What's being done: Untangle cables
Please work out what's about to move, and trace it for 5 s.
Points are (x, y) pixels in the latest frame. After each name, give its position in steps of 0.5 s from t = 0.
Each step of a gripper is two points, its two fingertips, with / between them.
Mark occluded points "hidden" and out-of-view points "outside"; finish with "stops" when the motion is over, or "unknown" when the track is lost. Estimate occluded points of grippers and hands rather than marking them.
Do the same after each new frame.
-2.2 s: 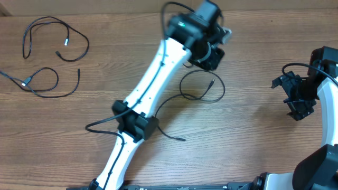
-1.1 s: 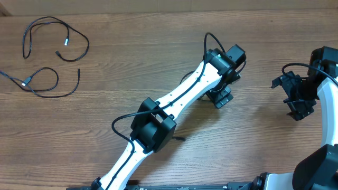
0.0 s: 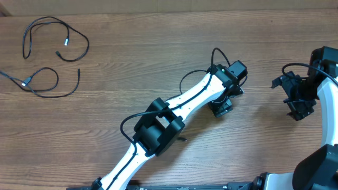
black cable: (193, 99) (193, 98) (192, 98) (195, 92) (192, 73) (160, 58) (143, 57) (145, 59) (141, 67) (123, 88) (103, 105)
robot's left gripper: (209, 97)/(219, 112) (207, 99)/(212, 108) (205, 103)/(205, 103) (220, 65)/(220, 65) (201, 34)/(201, 34) (151, 19)/(151, 19) (151, 23)/(151, 23) (152, 24)/(152, 24) (145, 33)/(145, 33) (119, 54)/(119, 54) (81, 74)/(81, 74)

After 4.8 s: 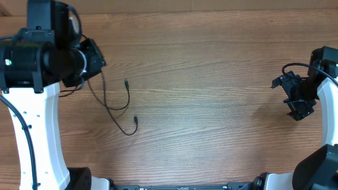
black cable: (111, 102) (91, 109) (77, 113) (67, 117) (50, 119) (41, 118) stops
robot's left gripper: (97, 67)/(97, 67) (55, 89)/(55, 89) (29, 101)/(29, 101) (13, 110)/(13, 109) outside outside outside outside/(1, 92) outside/(6, 116) outside/(6, 110) (28, 99)/(33, 93)

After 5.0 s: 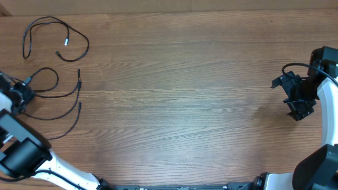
robot's left gripper: (28, 99)/(33, 93) (58, 101)/(58, 101) (64, 103)/(64, 103) (75, 101)/(76, 101) (71, 112)/(71, 112) (73, 103)/(73, 103) (76, 94)/(76, 94) (81, 103)/(81, 103) (82, 112)/(82, 112) (72, 95)/(72, 95) (68, 95)/(68, 95)

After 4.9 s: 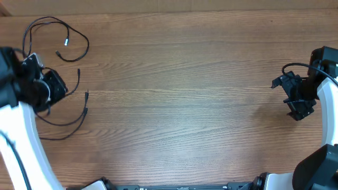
robot's left gripper: (66, 90)/(66, 90) (109, 107)/(111, 108) (115, 103)/(141, 118) (116, 98)/(142, 110) (123, 99)/(147, 109) (87, 124)/(122, 133) (62, 162)/(101, 162) stops
robot's right gripper: (273, 89)/(288, 113) (267, 87)/(281, 111) (260, 100)/(279, 123) (266, 123)/(289, 140) (266, 126)/(290, 143) (266, 126)/(290, 142) (266, 126)/(290, 142) (266, 126)/(290, 142) (268, 125)/(293, 141) (250, 116)/(278, 116) (241, 108)/(270, 100)

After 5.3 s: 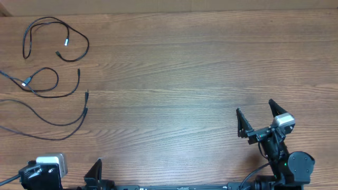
robot's left gripper: (61, 162)/(100, 161) (61, 162)/(100, 161) (61, 162)/(100, 161) (61, 162)/(100, 161) (61, 162)/(100, 161) (61, 162)/(100, 161) (70, 142)/(108, 145) (84, 123)/(117, 127) (88, 118)/(119, 120) (89, 108)/(119, 111) (92, 108)/(121, 110)

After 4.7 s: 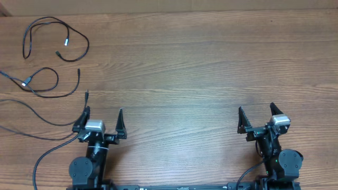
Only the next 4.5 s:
robot's left gripper: (91, 107)/(120, 109) (92, 110)/(120, 111) (83, 113)/(111, 110) stops

